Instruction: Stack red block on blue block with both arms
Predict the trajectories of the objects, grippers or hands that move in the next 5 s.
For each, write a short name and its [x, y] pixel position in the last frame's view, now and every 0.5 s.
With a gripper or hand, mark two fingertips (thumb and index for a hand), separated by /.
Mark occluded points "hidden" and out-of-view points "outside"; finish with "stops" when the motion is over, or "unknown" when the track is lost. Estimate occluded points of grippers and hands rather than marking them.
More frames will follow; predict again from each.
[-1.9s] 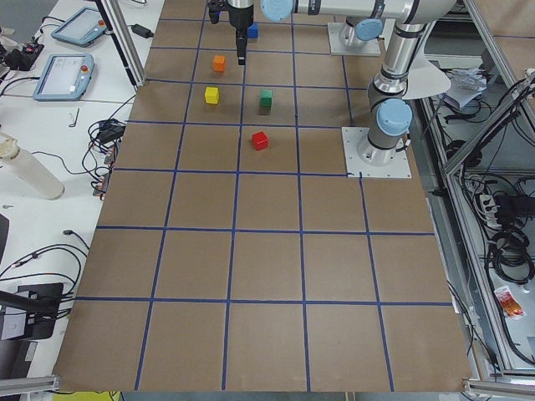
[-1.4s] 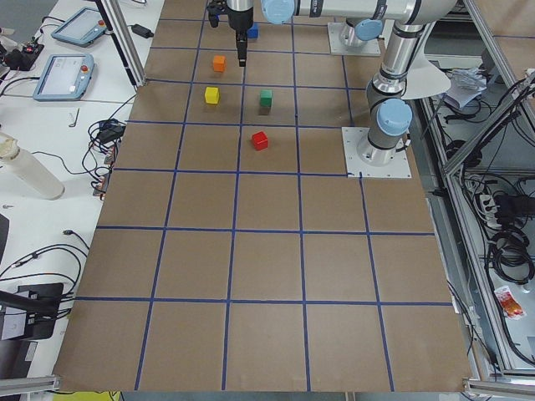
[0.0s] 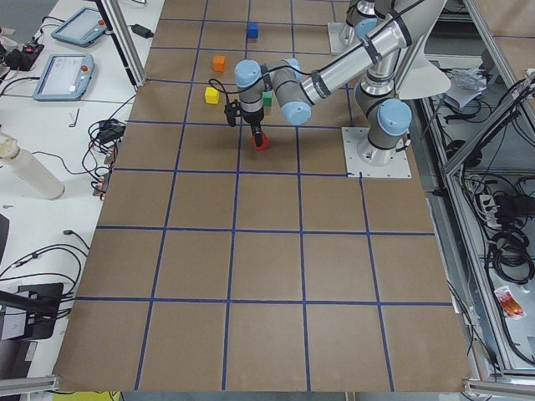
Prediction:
red block: [260, 140] [260, 140] [260, 138] [253, 108] [247, 77] [243, 69] [243, 80] stops
right gripper: [259, 146]/[257, 135] [260, 145]/[258, 136] [261, 143]/[258, 135] [253, 112]/[252, 105] [246, 81]/[245, 74] [242, 73]/[242, 67] [242, 83]/[242, 77] [236, 80]/[236, 72] [230, 75]/[230, 65] [234, 71]/[234, 62] [239, 68]/[239, 59]

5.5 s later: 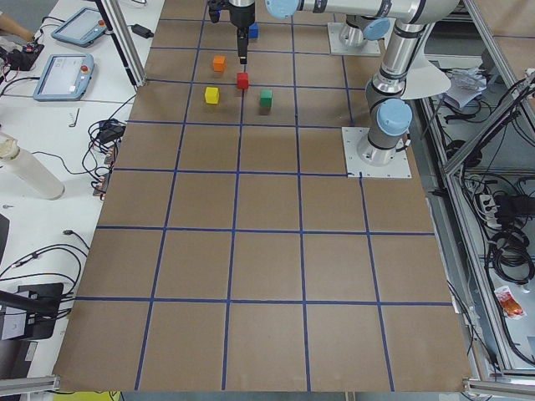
red block: [242, 81] [242, 81] [242, 81] [242, 81] [242, 81] [242, 81] [242, 78] [239, 60] [237, 41] [237, 30] [237, 19]
left gripper: outside [237, 63]/[236, 55] [238, 69]/[237, 60] [240, 77]/[239, 69] [240, 83]/[240, 74] [240, 83]/[239, 76] [239, 80]/[239, 74] [236, 63]/[236, 56] [232, 45]/[232, 38] [233, 33]/[233, 27] [234, 21]/[234, 15]
human hand on the left: [34, 39]/[37, 43] [34, 39]/[37, 43] [34, 39]/[37, 43] [34, 39]/[37, 43] [34, 39]/[37, 43] outside outside outside outside outside [22, 49]/[19, 54]

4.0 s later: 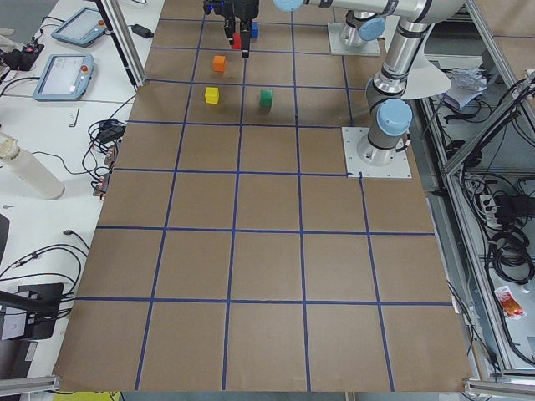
red block: [237, 41] [237, 30] [237, 18] [239, 13] hidden hidden hidden [251, 19] [252, 22] stops
left gripper: [232, 44]/[232, 38] [233, 33]/[233, 26] [234, 21]/[234, 15] [237, 16]/[237, 10] [243, 15]/[243, 9] [247, 16]/[247, 10] [248, 18]/[248, 13] [249, 21]/[249, 15] stops

